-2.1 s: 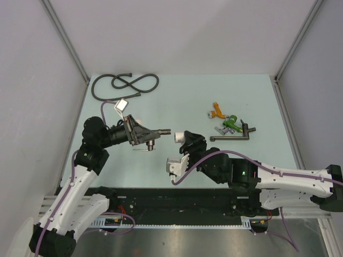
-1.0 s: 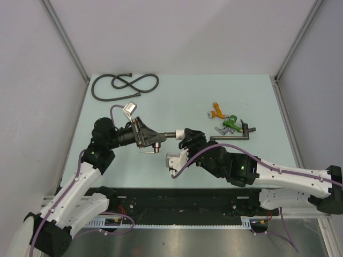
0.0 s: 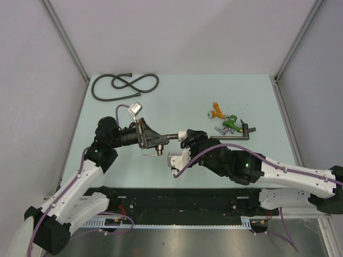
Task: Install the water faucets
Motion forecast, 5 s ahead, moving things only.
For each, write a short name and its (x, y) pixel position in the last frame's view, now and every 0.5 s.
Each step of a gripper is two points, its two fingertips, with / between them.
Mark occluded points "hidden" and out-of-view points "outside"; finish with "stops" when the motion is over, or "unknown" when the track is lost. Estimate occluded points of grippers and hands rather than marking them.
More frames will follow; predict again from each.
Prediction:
metal faucet with lever handle: (161, 143) (161, 145) (162, 148) (162, 151) (163, 153) (164, 156) (166, 156) (169, 157) (171, 158) (173, 158) (170, 153)
white plastic elbow fitting: (184, 135) (184, 138) (185, 141) (185, 143) (186, 146) (185, 152) (186, 153) (188, 152) (190, 152) (191, 152) (188, 145)
robot's left gripper: (168, 142)/(169, 141) (168, 143)/(169, 143) (169, 146)/(170, 147) (169, 148)/(170, 151) (171, 151)/(171, 156) (173, 157)/(174, 163) (173, 155)/(174, 161) (173, 153)/(175, 160) (174, 151)/(176, 158) (176, 150)/(178, 155) (173, 145)/(176, 151)
robot's right gripper: (187, 141)/(187, 132) (187, 144)/(187, 134) (188, 148)/(187, 137) (187, 152)/(187, 140) (189, 155)/(188, 144) (190, 160)/(188, 148) (190, 161)/(189, 149) (190, 161)/(189, 149) (190, 160)/(190, 149) (189, 156)/(190, 148) (186, 152)/(188, 143)

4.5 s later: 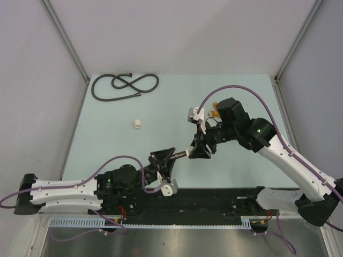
metal faucet with lever handle: (173, 158) (169, 152) (167, 147) (164, 142) (165, 145) (164, 142) (164, 142) (164, 142) (162, 143) (160, 148) (159, 150)
white plastic elbow fitting: (191, 152) (188, 144) (186, 138) (187, 137) (191, 146) (190, 140) (190, 140) (190, 140) (189, 142) (186, 146) (184, 144)
robot's left gripper: (176, 150)/(178, 155) (173, 145)/(176, 151) (171, 143)/(174, 149) (167, 135)/(170, 140) (170, 141)/(170, 145) (169, 136)/(169, 140) (168, 136)/(168, 140) (169, 136)/(169, 140) (167, 139)/(167, 145) (164, 145)/(164, 153) (164, 146)/(165, 154)
robot's right gripper: (189, 156)/(190, 148) (186, 151)/(187, 143) (181, 146)/(185, 126) (196, 156)/(200, 133) (193, 152)/(198, 129) (191, 153)/(195, 132) (185, 149)/(189, 129) (183, 144)/(185, 133) (182, 147)/(183, 136) (179, 150)/(179, 142) (178, 148)/(177, 142)

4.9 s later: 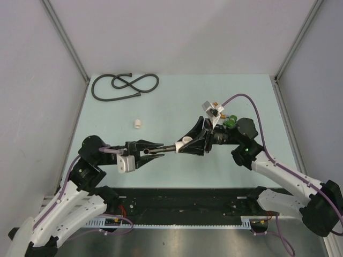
metal faucet with lever handle: (159, 150) (160, 145) (162, 143) (163, 146) (163, 146) (162, 147) (160, 146) (158, 145) (156, 141) (159, 141) (161, 142)
white plastic elbow fitting: (184, 145) (184, 139) (185, 137) (188, 140) (188, 142) (188, 144) (187, 144) (181, 144) (177, 140) (183, 139) (186, 140)
robot's left gripper: (164, 146)/(165, 154) (166, 141)/(167, 149) (166, 137)/(168, 140) (169, 140)/(169, 140) (169, 141)/(169, 140) (169, 142)/(169, 140) (166, 140)/(166, 143) (161, 143)/(162, 150) (158, 138)/(160, 144) (163, 136)/(165, 137) (168, 138)/(168, 137)
robot's right gripper: (178, 148)/(177, 142) (182, 143)/(184, 127) (187, 145)/(195, 121) (185, 149)/(190, 126) (179, 153)/(184, 131) (180, 147)/(182, 139) (177, 149)/(178, 140) (174, 152)/(173, 146) (180, 139)/(182, 127) (179, 148)/(187, 125) (177, 151)/(184, 129)

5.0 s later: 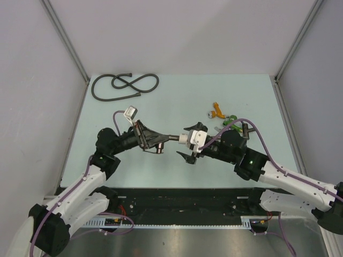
metal faucet with lever handle: (161, 142) (160, 143) (157, 143) (155, 146) (152, 138) (156, 140) (159, 142) (159, 142) (154, 146) (147, 134) (152, 136)
white plastic elbow fitting: (186, 140) (185, 139) (181, 139) (177, 139) (173, 131) (178, 134) (184, 137) (184, 140) (175, 139) (167, 126) (173, 128)
robot's left gripper: (168, 138)/(168, 137) (168, 139)/(168, 138) (159, 140)/(161, 146) (157, 143)/(158, 151) (155, 133)/(158, 136) (163, 135)/(164, 135) (166, 137)/(166, 136) (165, 137)/(166, 138) (156, 142)/(157, 149) (148, 132)/(152, 137) (157, 130)/(159, 131)
robot's right gripper: (177, 151)/(183, 130) (177, 146)/(181, 135) (173, 147)/(174, 140) (172, 148)/(172, 145) (187, 138)/(193, 121) (177, 152)/(183, 130) (176, 148)/(182, 131) (175, 146)/(178, 138) (171, 147)/(171, 142) (178, 140)/(180, 129) (176, 149)/(183, 129)

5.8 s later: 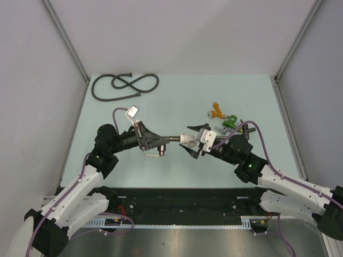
metal faucet with lever handle: (163, 145) (160, 143) (157, 149) (154, 147) (155, 142) (160, 142) (161, 144) (157, 146) (152, 143) (149, 138) (154, 138)
white plastic elbow fitting: (188, 140) (186, 140) (179, 143) (175, 139) (177, 135) (183, 136) (185, 139) (179, 140) (171, 135) (168, 129) (176, 131)
robot's left gripper: (168, 140)/(169, 140) (166, 138)/(167, 140) (156, 147)/(158, 154) (155, 146)/(157, 153) (157, 136)/(159, 139) (164, 137)/(165, 137) (166, 139)/(166, 139) (159, 141)/(160, 148) (154, 147)/(156, 154) (148, 132)/(151, 136) (157, 132)/(159, 132)
robot's right gripper: (179, 143)/(187, 127) (179, 143)/(182, 133) (172, 149)/(171, 142) (174, 145)/(174, 136) (181, 141)/(188, 121) (175, 147)/(181, 127) (175, 145)/(179, 132) (169, 150)/(170, 139) (172, 146)/(170, 142) (181, 139)/(183, 125) (174, 149)/(180, 127)

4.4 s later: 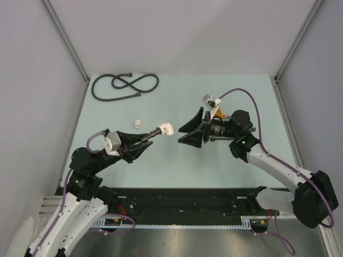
metal faucet with lever handle: (147, 138) (153, 138) (159, 141) (159, 142) (159, 147) (156, 150) (155, 147) (157, 145) (160, 143) (160, 145) (159, 148)
white plastic elbow fitting: (166, 129) (174, 131) (182, 137) (183, 139) (180, 143) (176, 144) (176, 141) (179, 139) (182, 139) (183, 142) (178, 141)
robot's left gripper: (149, 135)/(153, 141) (155, 131)/(157, 132) (163, 135)/(163, 135) (164, 136)/(165, 137) (159, 145)/(160, 152) (157, 150)/(158, 157) (155, 138)/(158, 142) (162, 137)/(164, 137) (164, 138)/(165, 138) (163, 140)/(164, 145) (157, 148)/(158, 154)
robot's right gripper: (178, 140)/(178, 130) (175, 148)/(181, 127) (172, 144)/(178, 126) (173, 143)/(176, 133) (171, 152)/(170, 145) (172, 153)/(170, 148) (183, 139)/(189, 120) (170, 149)/(177, 128) (175, 143)/(177, 135) (172, 153)/(173, 145) (170, 156)/(169, 152)

